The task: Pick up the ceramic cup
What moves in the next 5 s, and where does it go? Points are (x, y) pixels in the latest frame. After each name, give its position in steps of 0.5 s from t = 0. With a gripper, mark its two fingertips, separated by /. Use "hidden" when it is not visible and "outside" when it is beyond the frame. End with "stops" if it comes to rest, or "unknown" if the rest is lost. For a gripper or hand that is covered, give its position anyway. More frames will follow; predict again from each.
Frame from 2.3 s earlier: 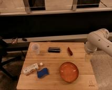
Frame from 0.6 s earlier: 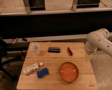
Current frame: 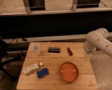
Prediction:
robot's right gripper: (86, 64)/(82, 52) (79, 62)/(76, 49) (75, 60)/(71, 47) (70, 57)/(65, 45) (66, 56)/(60, 44) (63, 54)/(56, 43) (61, 53)/(53, 43) (58, 52)/(50, 43) (56, 51)/(48, 42) (55, 51)/(46, 42) (54, 50)/(44, 42)

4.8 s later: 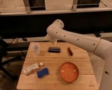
robot's right gripper: (54, 50)/(44, 42) (53, 49)/(43, 42) (52, 48)/(42, 41) (50, 48)/(40, 42) (48, 49)/(38, 43) (47, 50)/(37, 44) (46, 51)/(36, 46) (45, 52)/(36, 47) (45, 54)/(36, 49) (45, 55)/(35, 50) (44, 55)/(35, 51)

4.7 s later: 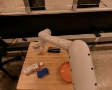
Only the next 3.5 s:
translucent white cup: (36, 49) (37, 48) (38, 48) (38, 47) (38, 45) (38, 44) (38, 43) (38, 43)
robot's right gripper: (44, 55)/(35, 50) (45, 56)/(35, 51) (43, 56)/(37, 53) (41, 55)/(40, 54) (41, 53)/(40, 53) (41, 51)/(41, 51) (42, 51)/(41, 50) (42, 50)/(41, 50)

